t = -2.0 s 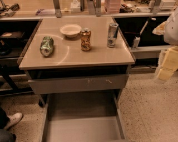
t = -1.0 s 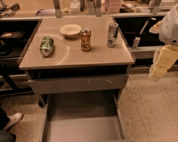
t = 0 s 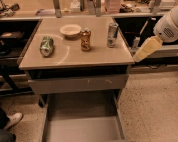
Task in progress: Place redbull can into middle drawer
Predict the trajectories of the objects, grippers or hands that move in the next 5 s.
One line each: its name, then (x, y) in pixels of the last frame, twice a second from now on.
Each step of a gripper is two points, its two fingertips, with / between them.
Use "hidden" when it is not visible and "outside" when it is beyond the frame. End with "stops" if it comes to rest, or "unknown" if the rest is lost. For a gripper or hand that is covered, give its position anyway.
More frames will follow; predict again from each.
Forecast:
silver and blue Red Bull can: (113, 35) (113, 35) (113, 35) (113, 35) (113, 35) (113, 35) (113, 35) (113, 35) (113, 35) (111, 35) (108, 36)
robot gripper with yellow fingers: (136, 59)/(154, 32) (130, 56)/(148, 32) (125, 53)/(142, 32) (118, 47)/(138, 29) (111, 46)/(131, 29) (109, 45)/(128, 29) (105, 43)/(123, 29) (101, 41)/(119, 28) (98, 38)/(115, 26) (100, 37)/(112, 28) (103, 35)/(107, 31)

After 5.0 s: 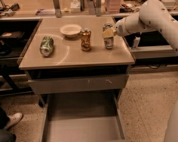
silver and blue Red Bull can: (108, 36) (108, 37) (113, 38) (121, 42) (126, 48) (128, 54) (130, 60) (129, 73) (122, 84) (107, 99) (99, 106)
robot gripper with yellow fingers: (103, 35)/(107, 31) (102, 35)/(106, 31) (107, 37)/(111, 32) (115, 40)/(118, 35) (118, 46)/(122, 41) (120, 52)/(123, 47) (121, 58)/(125, 52) (119, 71)/(123, 64) (113, 83)/(116, 76) (98, 96)/(102, 90) (90, 103)/(94, 97)

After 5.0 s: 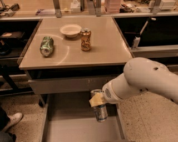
silver and blue Red Bull can: (99, 106) (93, 107) (89, 107) (88, 106) (86, 110) (84, 115) (83, 117) (81, 119) (80, 120) (80, 121) (82, 122)
robot gripper with yellow fingers: (90, 103)/(94, 97) (85, 104)/(88, 99) (82, 104)/(85, 98) (82, 103)/(85, 98) (80, 106)/(83, 101) (79, 111)/(81, 106) (77, 112)/(80, 108) (76, 114)/(79, 110) (75, 116)/(78, 112) (76, 117)/(79, 113) (78, 117)/(81, 114)

